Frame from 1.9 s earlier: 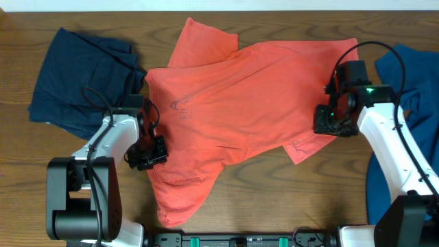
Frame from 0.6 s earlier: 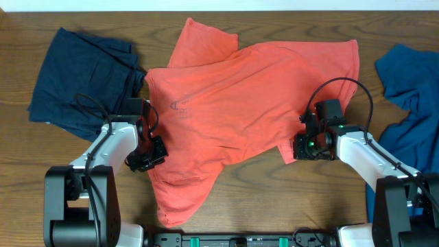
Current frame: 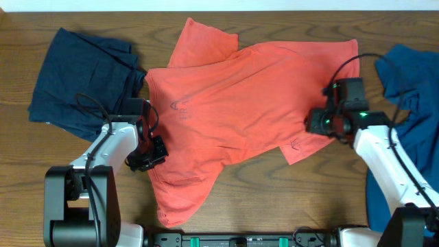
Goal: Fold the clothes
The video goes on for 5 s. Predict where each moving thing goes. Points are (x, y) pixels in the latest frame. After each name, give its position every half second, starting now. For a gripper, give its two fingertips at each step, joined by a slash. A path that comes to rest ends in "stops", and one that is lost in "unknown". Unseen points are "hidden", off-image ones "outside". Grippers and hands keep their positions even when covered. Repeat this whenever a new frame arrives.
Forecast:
coral red t-shirt: (239, 110) (239, 110) (239, 110) (239, 110) (245, 114) (247, 116) (247, 116) (233, 124) (228, 127) stops
robot's left gripper: (156, 164)/(162, 161) (156, 164)/(164, 161) (156, 164)/(164, 160) (156, 162)/(164, 158) (156, 155)/(164, 152) (155, 167)/(166, 163) (156, 179)/(164, 176) (124, 179)/(125, 179) (124, 178)/(126, 176) stops
robot's right gripper: (306, 120)/(322, 123) (308, 131)/(324, 137) (284, 147)/(299, 146) (307, 147)/(307, 147) (353, 145)/(363, 147) (334, 130)/(359, 137) (326, 128)/(349, 134) (323, 120)/(346, 127) (305, 148)/(317, 152) (314, 147)/(314, 147) (343, 136)/(358, 145)

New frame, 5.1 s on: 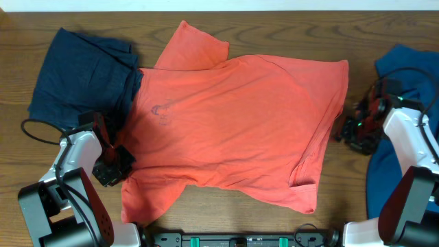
robot's left gripper: (126, 177)/(129, 174) (127, 176)/(130, 173) (127, 174)/(130, 171) (127, 174)/(130, 171) (127, 174)/(130, 171) (127, 173)/(130, 170) (127, 173)/(130, 170) (127, 173)/(130, 170) (131, 174)/(136, 170) (136, 160)/(137, 160) (152, 155)/(153, 154)
robot's right gripper: (329, 140)/(345, 148) (288, 179)/(302, 178) (284, 190)/(299, 187) (291, 185)/(295, 184) (310, 190)/(310, 190) (281, 177)/(295, 177) (298, 193)/(298, 193) (325, 199)/(338, 206) (308, 165)/(320, 170) (302, 187)/(302, 187) (335, 187)/(335, 187)

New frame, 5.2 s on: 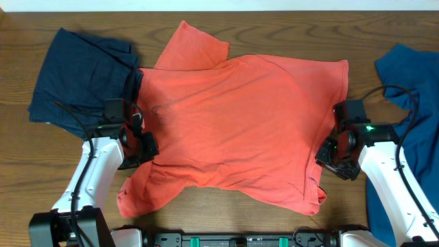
coral red t-shirt: (232, 127) (232, 127) (233, 127) (239, 130) (239, 130) (239, 130) (239, 130) (239, 130) (239, 130) (242, 126) (247, 120)
robot's left gripper: (151, 153)/(153, 152) (151, 153)/(154, 152) (154, 158)/(156, 157) (154, 158)/(156, 157) (152, 154)/(156, 153) (144, 136)/(148, 134) (144, 137)/(149, 135) (144, 137)/(149, 135) (143, 136)/(150, 134) stops
robot's right gripper: (321, 163)/(333, 170) (307, 193)/(315, 197) (317, 206)/(317, 206) (342, 201)/(349, 208) (326, 137)/(338, 145) (341, 92)/(347, 97) (340, 83)/(350, 90) (344, 80)/(345, 80) (364, 56)/(369, 59) (347, 67)/(359, 74) (337, 66)/(337, 67)

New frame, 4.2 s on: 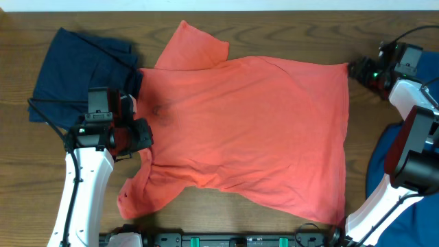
coral red t-shirt: (239, 130) (244, 124) (249, 118) (252, 115) (252, 115) (252, 115) (253, 114) (256, 111) (258, 109) (256, 107) (252, 106)
robot's left gripper: (143, 136)/(150, 134) (143, 136)/(150, 134) (148, 134)/(155, 132) (147, 134)/(156, 132) (141, 148)/(153, 145) (148, 145)/(155, 143) (151, 144)/(163, 141) (151, 136)/(163, 133) (155, 141)/(167, 138) (161, 133)/(161, 133) (153, 107)/(154, 107)
robot's right gripper: (349, 67)/(362, 76) (343, 68)/(354, 73) (339, 58)/(339, 58) (358, 39)/(367, 47) (364, 48)/(379, 58) (351, 102)/(360, 107) (347, 104)/(358, 110) (362, 83)/(368, 86) (366, 67)/(383, 78) (333, 82)/(351, 89) (326, 91)/(345, 98)

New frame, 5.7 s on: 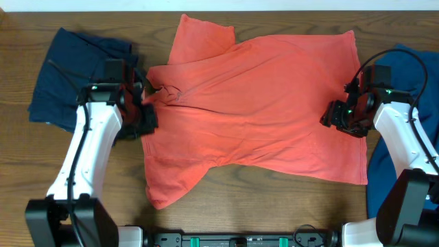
robot's left gripper: (147, 131)/(153, 129) (160, 193)/(169, 189) (176, 201)/(176, 201) (184, 143)/(185, 143) (173, 145)/(183, 141) (179, 161)/(188, 159) (179, 159)/(187, 157) (187, 166)/(187, 165) (205, 136)/(206, 136) (212, 136)/(225, 136) (167, 130)/(183, 128)

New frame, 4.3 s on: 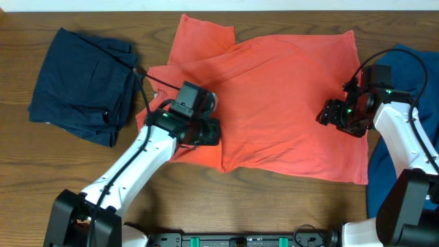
robot's left gripper: (216, 134)/(224, 134) (183, 135)/(198, 135) (175, 133)/(188, 132) (184, 111)/(189, 111) (168, 134)/(182, 133) (161, 139)/(176, 138) (167, 141)/(174, 141) (153, 139)/(154, 139) (145, 152)/(153, 150) (147, 155)/(160, 150) (145, 161)/(146, 160)
robot's right gripper: (318, 118)/(338, 126) (317, 119)/(338, 128) (317, 119)/(338, 128) (317, 119)/(338, 127) (317, 119)/(338, 127) (317, 120)/(338, 128) (317, 120)/(338, 128) (325, 122)/(345, 132) (332, 121)/(353, 132) (339, 129)/(363, 145) (343, 153)/(362, 171)

